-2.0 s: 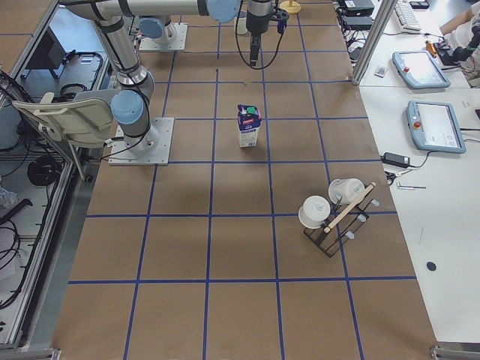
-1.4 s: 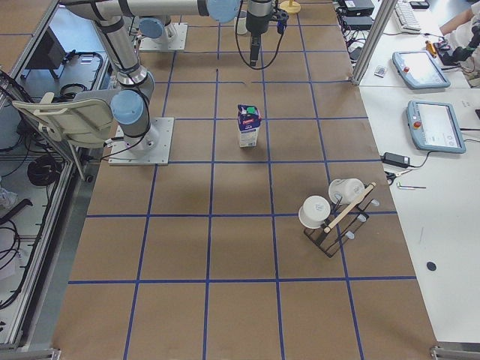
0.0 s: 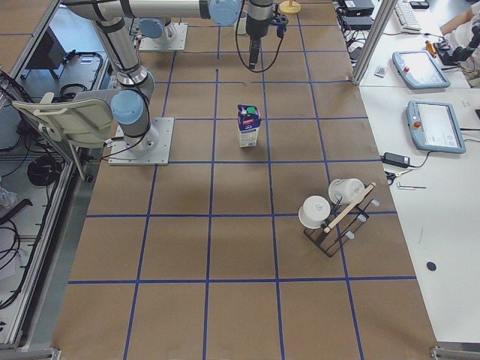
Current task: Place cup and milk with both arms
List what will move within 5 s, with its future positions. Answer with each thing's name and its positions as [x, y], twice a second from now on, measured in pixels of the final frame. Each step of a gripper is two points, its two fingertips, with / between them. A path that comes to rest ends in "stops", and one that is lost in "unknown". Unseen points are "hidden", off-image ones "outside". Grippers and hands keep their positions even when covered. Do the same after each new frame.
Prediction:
blue and white milk carton: [249, 126] [249, 126] [249, 126] [249, 126] [249, 126] [249, 126] [249, 126] [249, 126] [250, 126] [252, 125] [256, 116]
robot's left gripper: outside outside outside outside outside outside/[242, 5] [240, 9]/[236, 18] [240, 13]/[235, 21] [240, 17]/[236, 23] [239, 21]/[238, 21] [247, 18]/[247, 18]
robot's right gripper: [253, 54]/[251, 69] [252, 55]/[251, 71] [259, 69]/[259, 83] [259, 88]/[260, 101] [252, 102]/[255, 117] [251, 103]/[253, 118] [249, 104]/[251, 119] [249, 107]/[251, 119] [248, 110]/[250, 118] [251, 109]/[252, 115] [256, 100]/[257, 107]

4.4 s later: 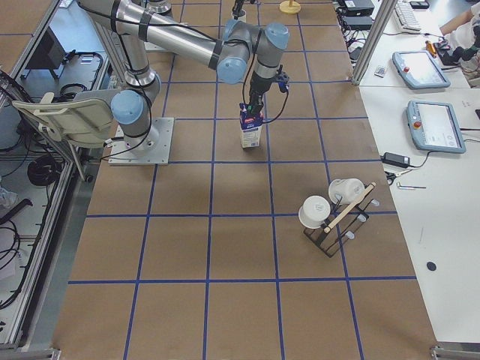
blue and white milk carton: [251, 126] [255, 118] [259, 109] [260, 102] [257, 97] [254, 91] [251, 86] [248, 85] [246, 84] stops
white cup: [239, 21] hidden hidden hidden hidden [238, 77] stops
robot's left gripper: [238, 21]/[238, 22] [246, 18]/[246, 18] [252, 28]/[252, 29] [247, 53]/[247, 54] [240, 68]/[240, 68] [239, 66]/[238, 70] [246, 43]/[242, 53] [245, 10]/[244, 19] outside outside outside
robot's right gripper: [250, 110]/[251, 116] [256, 102]/[257, 108] [259, 94]/[259, 100] [260, 83]/[260, 90] [258, 79]/[257, 86] [255, 76]/[254, 82] [250, 70]/[249, 76] [246, 67]/[245, 72] [244, 65]/[243, 71] [244, 67]/[243, 73] [250, 62]/[248, 73]

